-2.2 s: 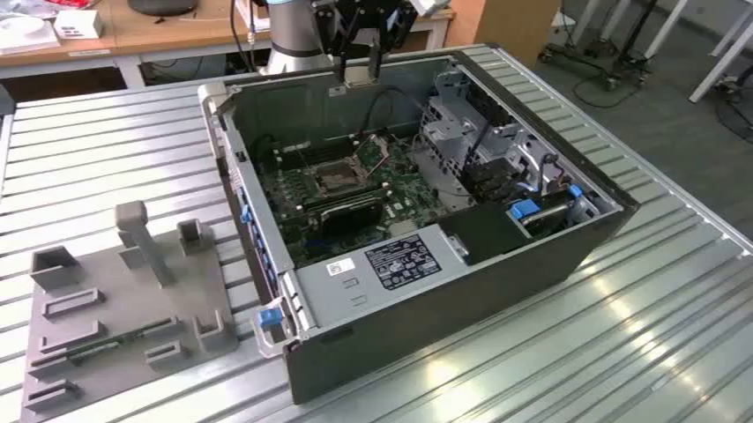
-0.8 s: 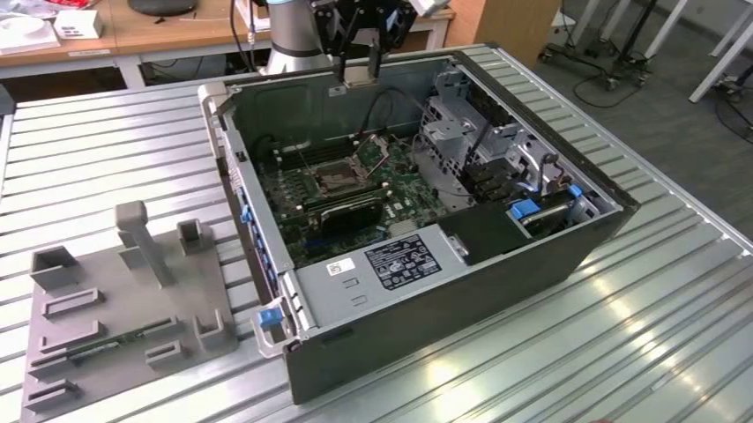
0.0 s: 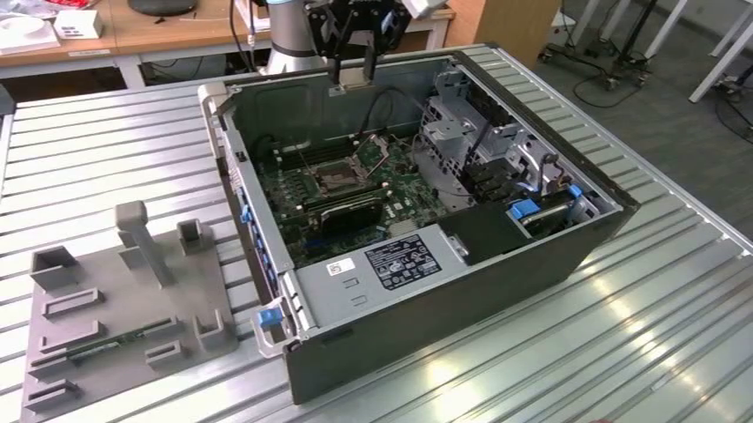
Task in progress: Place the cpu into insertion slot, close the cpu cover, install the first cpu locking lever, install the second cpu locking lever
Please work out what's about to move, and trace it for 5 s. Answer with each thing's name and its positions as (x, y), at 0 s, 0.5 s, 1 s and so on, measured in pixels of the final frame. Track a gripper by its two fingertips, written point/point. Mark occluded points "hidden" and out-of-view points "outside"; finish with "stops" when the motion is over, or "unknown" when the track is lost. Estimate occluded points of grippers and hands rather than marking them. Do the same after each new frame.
silver square CPU: (353, 78) (351, 82) (351, 85) (351, 89) (351, 92) (351, 95) (351, 98) stops
gripper: (366, 80)/(337, 85) (365, 84)/(336, 88) (364, 88)/(336, 92) (364, 91)/(336, 96) (364, 94)/(336, 99) (364, 97)/(336, 102) stops

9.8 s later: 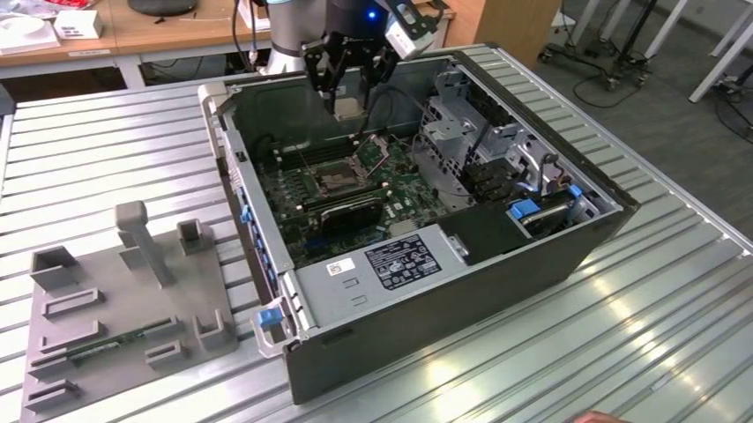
silver square CPU: (347, 108) (346, 109) (345, 109) (345, 109) (343, 114) (342, 119) (341, 124) (340, 129) stops
gripper: (360, 109)/(333, 114) (360, 110)/(332, 115) (359, 110)/(332, 115) (359, 110)/(331, 115) (355, 114)/(328, 118) (354, 119)/(326, 124) (353, 124)/(326, 129) (353, 128)/(326, 133) stops

